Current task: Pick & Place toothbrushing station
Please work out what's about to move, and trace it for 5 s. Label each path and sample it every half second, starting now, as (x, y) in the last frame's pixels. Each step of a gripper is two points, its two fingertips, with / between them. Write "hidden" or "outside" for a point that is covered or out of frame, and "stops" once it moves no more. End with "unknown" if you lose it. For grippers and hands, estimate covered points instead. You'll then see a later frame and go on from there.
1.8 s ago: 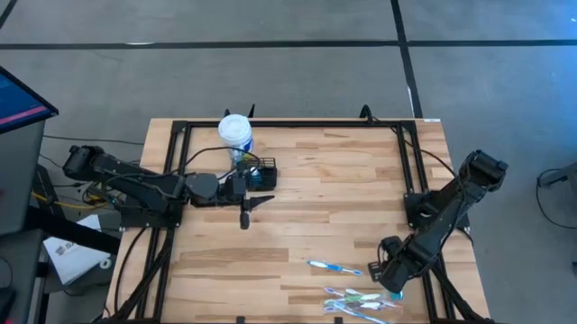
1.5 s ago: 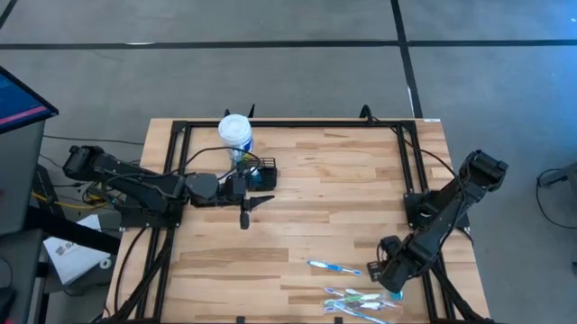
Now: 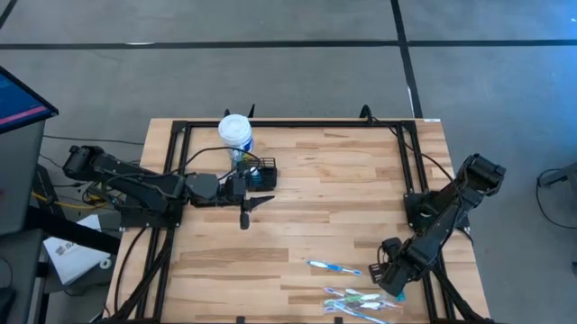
teal bottle with white cap: (397, 287) (395, 288) (395, 285) hidden hidden (318, 216) (307, 201) (290, 186) (271, 180) (257, 173) (255, 168)
robot's right gripper: (391, 276)/(399, 274) (388, 278)/(396, 276) (389, 277)/(394, 276) (376, 260)/(380, 259) (350, 236)/(354, 233) (318, 214)/(321, 211) (298, 193)/(301, 189) (287, 176)/(289, 172) (272, 171)/(274, 167) (251, 166)/(252, 162) (251, 162)/(253, 158)

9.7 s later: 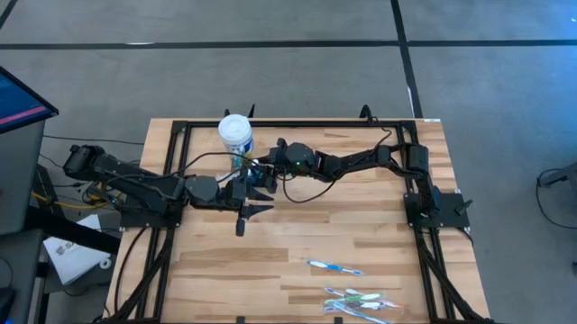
robot's right gripper: (253, 165)/(254, 161) (252, 165)/(254, 161) (250, 169)/(251, 165) (250, 170)/(252, 165) (250, 170)/(252, 165) (250, 170)/(252, 165) (250, 173)/(252, 166) (250, 173)/(252, 166) (251, 169)/(253, 162) (258, 177)/(260, 170) (280, 201)/(281, 194)

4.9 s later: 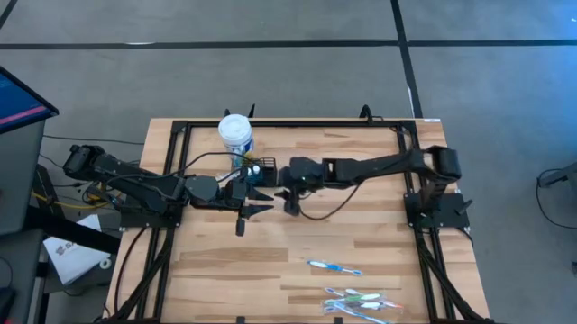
robot's left gripper: (274, 200)/(273, 206) (273, 200)/(273, 206) (273, 200)/(273, 206) (274, 200)/(273, 206) (274, 200)/(273, 206) (274, 200)/(273, 206) (274, 200)/(273, 206) (274, 200)/(273, 206) (274, 200)/(274, 206) (274, 203)/(274, 209) (291, 212)/(291, 217)
robot's right gripper: (274, 195)/(275, 188) (304, 230)/(305, 223) (330, 255)/(332, 247) (351, 270)/(353, 262) (362, 278)/(365, 270) (364, 280)/(367, 273) (363, 279)/(366, 273) (363, 278)/(365, 275) (363, 274)/(363, 274) (362, 262)/(362, 262) (354, 245)/(354, 245)

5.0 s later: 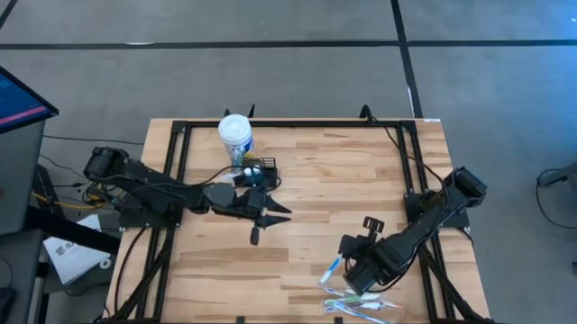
blue and white toothbrush: (334, 265) (332, 252) (328, 242) (326, 236) (323, 233) (321, 230) (319, 229) (318, 230) (316, 228) (300, 204) (287, 182)
robot's left gripper: (291, 212)/(291, 217) (298, 215)/(297, 220) (311, 216)/(310, 220) (316, 219)/(315, 223) (325, 217)/(323, 225) (325, 217)/(323, 225) (325, 219)/(324, 223) (324, 221)/(324, 221) (323, 219)/(323, 220) (306, 197)/(306, 197) (281, 168)/(281, 169)
robot's right gripper: (354, 245)/(354, 245) (349, 230)/(349, 230) (340, 221)/(340, 221) (336, 216)/(336, 216) (335, 215)/(335, 215) (327, 210)/(327, 210) (327, 209)/(327, 209) (327, 210)/(327, 210) (335, 208)/(337, 203) stops

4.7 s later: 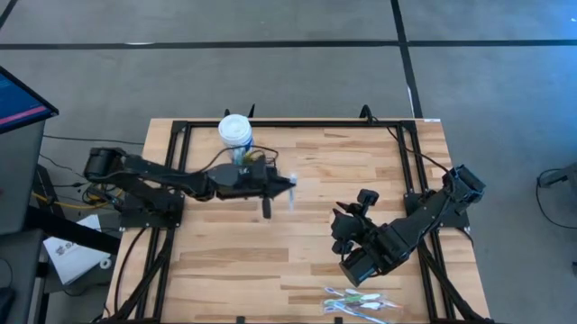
blue and white toothbrush: (292, 193) (283, 175) (275, 158) (269, 148) (267, 146) (265, 149) (264, 153) (265, 155) (265, 156) stops
robot's left gripper: (296, 183)/(296, 184) (278, 162)/(278, 162) (274, 146)/(274, 146) (267, 138)/(268, 138) (266, 135)/(266, 135) (262, 140)/(262, 140) (263, 141)/(263, 142) (264, 142)/(266, 144) stops

